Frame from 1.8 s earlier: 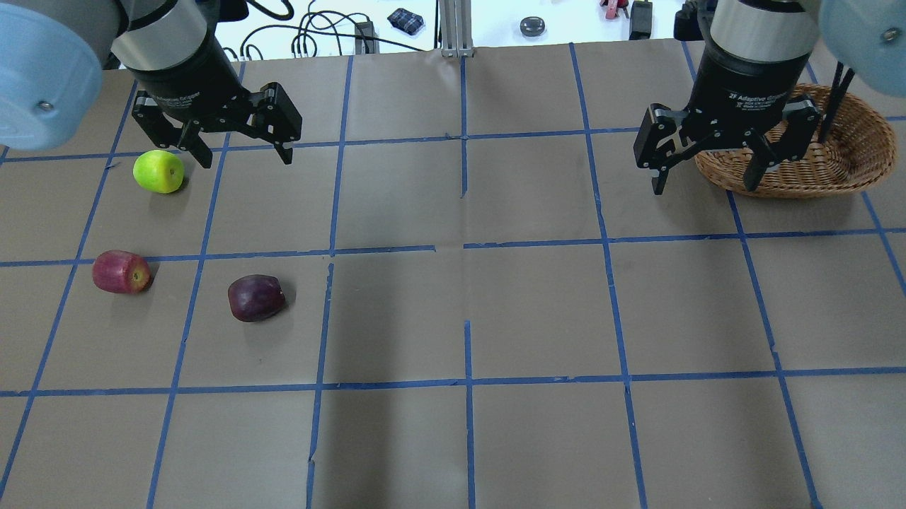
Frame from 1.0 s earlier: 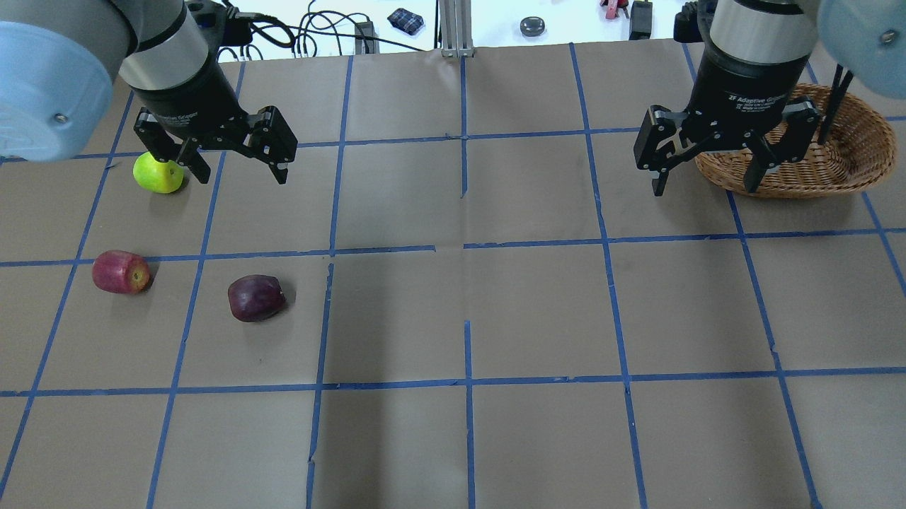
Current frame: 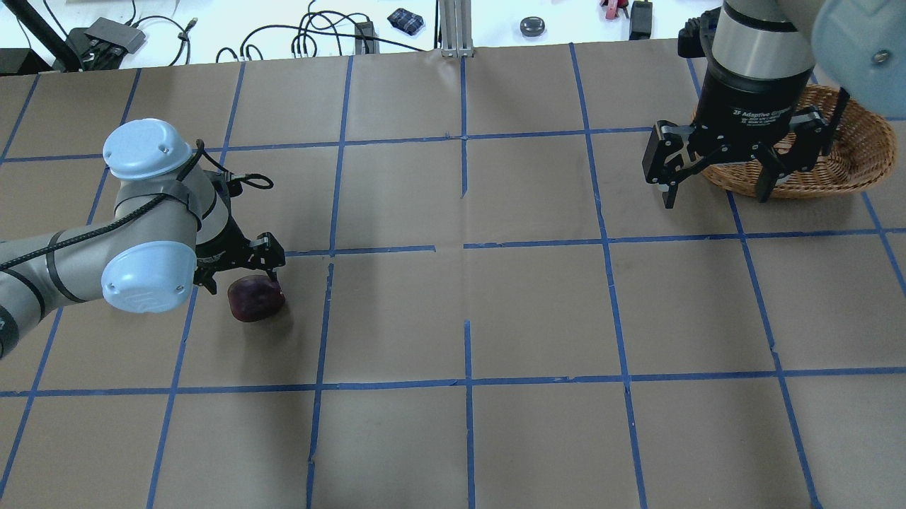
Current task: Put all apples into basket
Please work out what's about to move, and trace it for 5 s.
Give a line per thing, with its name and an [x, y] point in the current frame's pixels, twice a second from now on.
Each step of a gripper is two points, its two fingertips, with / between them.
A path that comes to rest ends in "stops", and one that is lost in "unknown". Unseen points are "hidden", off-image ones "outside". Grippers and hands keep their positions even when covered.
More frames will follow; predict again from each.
dark purple apple: [256, 297] [254, 296] [257, 297] [278, 286] [349, 264] [414, 245] [455, 229] stops
robot's left gripper: [219, 287]/[274, 275] [223, 296]/[276, 283] [232, 300]/[284, 287] [249, 298]/[293, 283] [323, 276]/[361, 249] [419, 250]/[450, 220] [442, 241]/[475, 210] [398, 223]/[441, 196] [260, 212]/[314, 206] [124, 215]/[176, 225] [86, 245]/[128, 262]
robot's right gripper: [671, 202]/[755, 196] [671, 200]/[755, 194] [670, 198]/[755, 192] [668, 198]/[752, 194] [652, 199]/[734, 196] [630, 195]/[710, 197] [629, 191]/[708, 193] [623, 174]/[697, 175] [604, 163]/[668, 169] [508, 175]/[562, 191] [460, 189]/[504, 214]

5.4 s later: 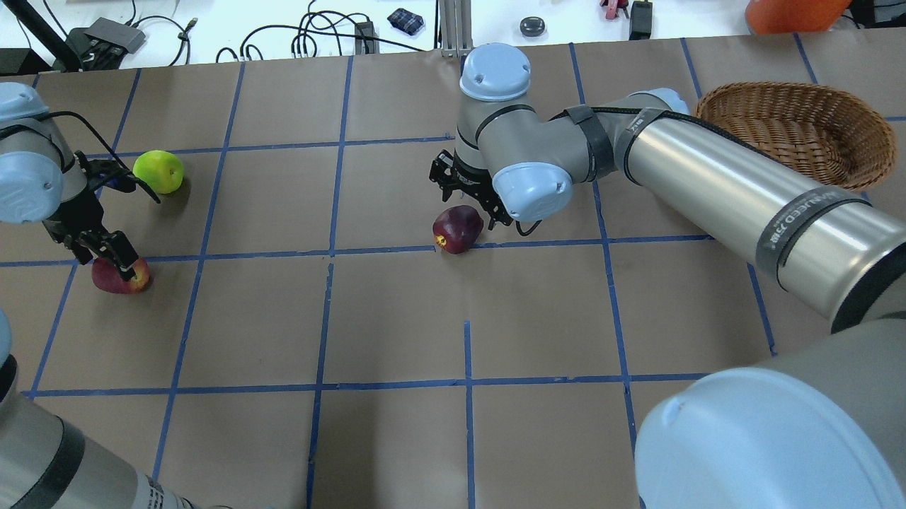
dark purple apple: [457, 228] [456, 230] [455, 232] [474, 221] [529, 193] [702, 130] [804, 100] [837, 113] [843, 124] stops
red apple: [122, 271] [172, 256] [221, 240] [296, 232] [391, 233] [457, 239] [449, 231] [459, 228] stops
robot's left gripper: [93, 265]/[133, 280] [107, 266]/[138, 275] [165, 244]/[200, 244] [297, 237]/[334, 225] [384, 240]/[417, 223] [436, 244]/[470, 224] [376, 220]/[424, 204] [271, 186]/[324, 177] [160, 162]/[211, 171] [131, 143]/[173, 159] [128, 147]/[166, 163]
robot's right gripper: [451, 202]/[492, 228] [448, 212]/[487, 237] [443, 216]/[482, 242] [446, 221]/[477, 242] [516, 181]/[552, 199] [677, 122]/[722, 125] [787, 93]/[833, 82] [811, 113]/[853, 102] [822, 127]/[866, 116] [823, 122]/[877, 111] [691, 91]/[747, 91]

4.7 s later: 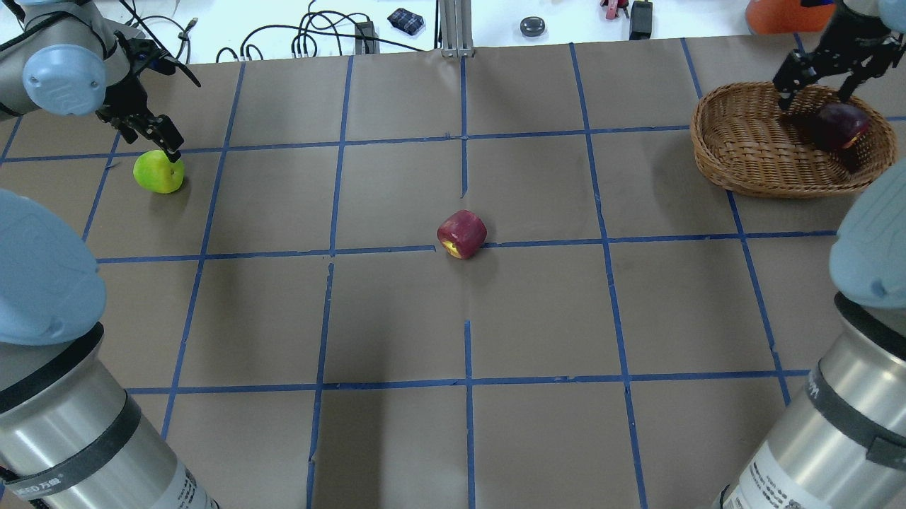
red apple: [462, 235] [462, 235] [462, 235] [462, 235] [462, 237] [463, 238] [477, 216] [605, 148] [743, 111] [789, 111] [792, 129]
green apple: [159, 171] [159, 171] [159, 171] [168, 173] [179, 177] [191, 180] [275, 196] [401, 216] [463, 246] stops
robot's left gripper: [133, 141]/[173, 158] [125, 154]/[163, 169] [140, 159]/[175, 171] [144, 163]/[176, 175] [149, 168]/[176, 176] [176, 175]/[208, 177] [257, 194]/[294, 190] [380, 216]/[419, 207] [444, 250]/[482, 240] [423, 239]/[473, 224] [334, 197]/[396, 186]
robot's right gripper: [786, 104]/[841, 96] [602, 100]/[658, 108] [469, 153]/[514, 176] [436, 196]/[478, 221] [443, 215]/[486, 238] [447, 229]/[489, 251] [461, 214]/[496, 232] [574, 146]/[617, 159] [724, 110]/[774, 108] [767, 113]/[814, 106] [779, 128]/[823, 122]

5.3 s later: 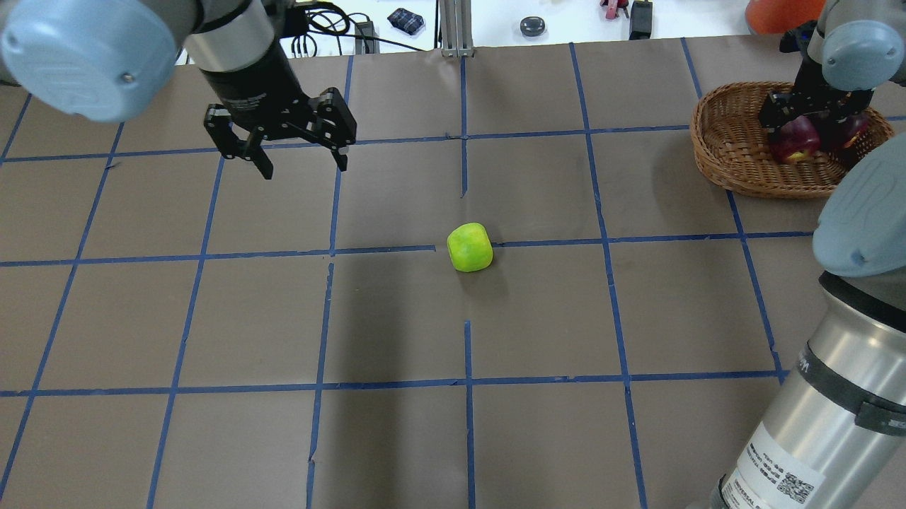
green apple: [470, 247] [470, 247] [470, 247] [470, 247] [470, 247] [470, 247] [472, 248] [479, 239] [514, 201] [632, 142] [745, 111]
robot's left gripper: [277, 176]/[345, 167] [214, 163]/[284, 154] [221, 146]/[292, 142] [224, 146]/[295, 142] [222, 154]/[294, 151] [222, 156]/[294, 153] [222, 158]/[294, 154] stops
robot's right gripper: [777, 135]/[825, 129] [775, 129]/[831, 120] [670, 117]/[725, 106] [541, 158]/[595, 160] [465, 208]/[518, 208] [448, 231]/[499, 228] [450, 246]/[499, 242] [455, 243]/[497, 240] [493, 194]/[534, 196] [638, 120]/[683, 122] [730, 101]/[773, 95]

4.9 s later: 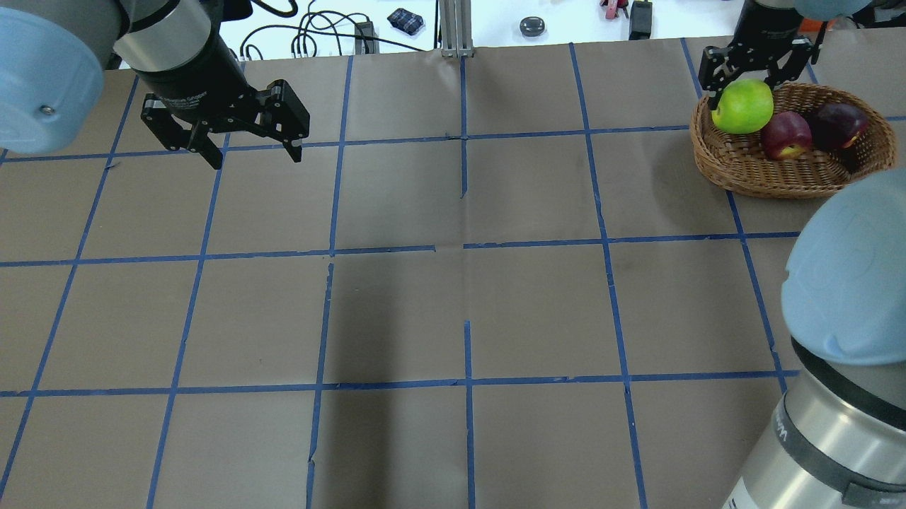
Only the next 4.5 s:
green apple: [742, 107] [753, 121] [758, 134] [753, 145] [747, 155] stops
robot's right gripper: [716, 104]/[760, 99] [739, 110]/[780, 103] [734, 132]/[775, 126] [737, 119]/[790, 111] [705, 86]/[770, 79] [628, 128]/[703, 125] [617, 139]/[692, 137] [617, 141]/[694, 141] [621, 145]/[698, 145] [621, 159]/[697, 159]

